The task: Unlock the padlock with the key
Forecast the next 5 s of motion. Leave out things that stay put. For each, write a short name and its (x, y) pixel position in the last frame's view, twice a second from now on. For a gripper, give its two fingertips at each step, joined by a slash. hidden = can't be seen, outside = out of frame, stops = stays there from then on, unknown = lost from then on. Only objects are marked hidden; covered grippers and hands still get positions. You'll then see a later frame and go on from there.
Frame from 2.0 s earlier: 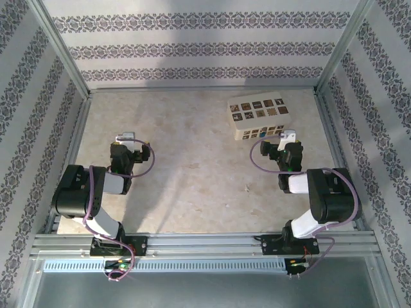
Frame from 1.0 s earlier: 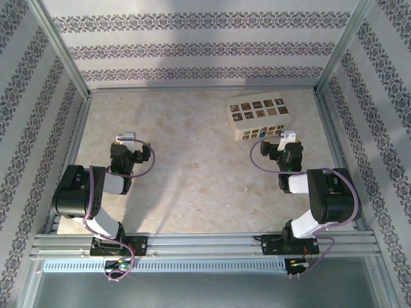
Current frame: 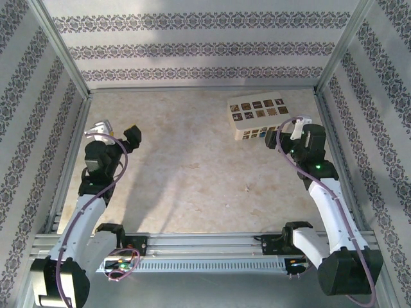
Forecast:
cream box with picture tiles: (259, 116) (259, 116) (259, 116) (259, 116) (259, 116) (259, 116) (257, 115) (252, 115) (241, 117) (224, 125) (211, 133)
small blue padlock: (263, 133) (263, 133) (263, 133) (263, 133) (263, 133) (263, 133) (261, 133) (257, 132) (243, 136) (223, 144) (207, 151)
robot's left gripper: (113, 132)/(134, 126) (137, 147)/(151, 135) (162, 146)/(176, 134) (185, 136)/(199, 126) (205, 127)/(220, 118) (218, 118)/(232, 110) (226, 121)/(241, 113) (226, 122)/(241, 114) (214, 124)/(229, 116) (197, 129)/(213, 121) (183, 132)/(199, 124)
robot's right gripper: (271, 132)/(294, 136) (269, 136)/(291, 142) (269, 128)/(290, 135) (276, 119)/(296, 128) (278, 110)/(296, 120) (276, 108)/(294, 119) (275, 110)/(292, 120) (267, 112)/(284, 120) (254, 121)/(271, 125) (234, 136)/(252, 137) (217, 150)/(236, 148)

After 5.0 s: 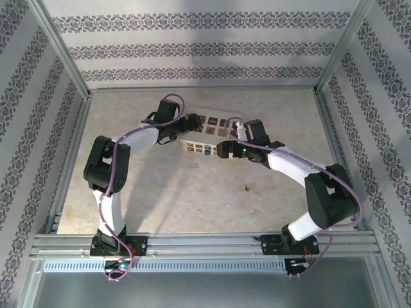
small metal key: (247, 188) (247, 188) (247, 188) (247, 188) hidden hidden hidden hidden hidden hidden (225, 152)
robot's left gripper: (183, 132)/(200, 124) (180, 132)/(197, 124) (170, 121)/(188, 115) (151, 142)/(170, 137) (151, 153)/(169, 146) (151, 154)/(169, 147) (151, 154)/(169, 147) (151, 154)/(169, 147) (150, 151)/(168, 144) (158, 142)/(174, 136) (183, 135)/(192, 134)
robot's right gripper: (218, 149)/(237, 148) (215, 153)/(234, 151) (235, 153)/(255, 152) (246, 179)/(263, 180) (246, 190)/(255, 191) (245, 189)/(250, 189) (245, 191)/(249, 191) (246, 189)/(247, 189) (248, 183)/(248, 183) (240, 164)/(241, 164) (228, 155)/(228, 155)

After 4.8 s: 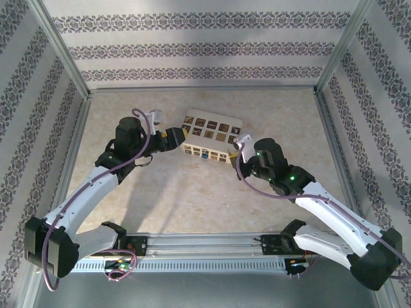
small metal key: (229, 153) (220, 150) (218, 150) (218, 150) (215, 145) (210, 144) (206, 144) stops
robot's left gripper: (175, 136)/(186, 133) (200, 138)/(206, 138) (215, 144)/(220, 144) (218, 144)/(219, 144) (216, 142)/(216, 142) (206, 135)/(206, 135) stops
robot's right gripper: (231, 157)/(231, 157) (220, 154)/(220, 154) (219, 153)/(219, 153) (220, 152)/(220, 152) (221, 151)/(225, 148) (221, 146)/(228, 140) (210, 147)/(214, 142) (205, 147)/(209, 143) (205, 146)/(207, 143) (204, 146)/(206, 144) (204, 146)/(204, 146)

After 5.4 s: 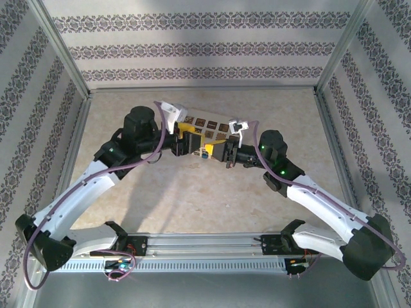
small metal key: (205, 144) (219, 137) (216, 136) (215, 138) (214, 139) stops
robot's left gripper: (195, 130)/(204, 137) (168, 139)/(188, 147) (180, 161)/(197, 165) (189, 164)/(202, 167) (194, 158)/(205, 161) (198, 158)/(206, 161) (201, 157)/(207, 159) (202, 156)/(208, 158) (203, 155)/(209, 156) (203, 152)/(209, 152) (205, 151)/(208, 152)
robot's right gripper: (206, 146)/(206, 146) (222, 139)/(222, 139) (218, 137)/(218, 137) (216, 141)/(216, 141) (216, 142)/(216, 142) stops

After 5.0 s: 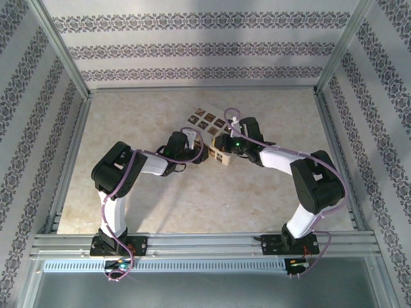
small metal key: (212, 140) (218, 155) (220, 178) (219, 178) (215, 172) (215, 170) (215, 169) (215, 167) (215, 165) (214, 164) (213, 162)
robot's left gripper: (205, 151)/(208, 152) (204, 155)/(208, 155) (209, 159)/(212, 158) stops
robot's right gripper: (213, 142)/(213, 142) (221, 159)/(221, 159) (222, 181)/(222, 181) (222, 181)/(222, 181) (217, 178)/(217, 178) (215, 173)/(215, 173) (216, 172)/(216, 172) (217, 171)/(217, 171) (216, 169)/(216, 168) (216, 167)/(216, 167) (214, 166)/(214, 166)

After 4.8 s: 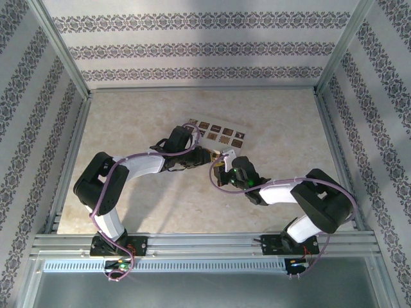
robot's left gripper: (208, 161)/(211, 160) (208, 159)/(211, 158) (208, 156)/(211, 155) (208, 155)/(211, 154) (208, 160)/(211, 158) (202, 161)/(208, 157) (183, 156)/(190, 152) (180, 164)/(189, 155) (192, 166)/(196, 157) (202, 163)/(204, 155) (205, 160)/(207, 154)

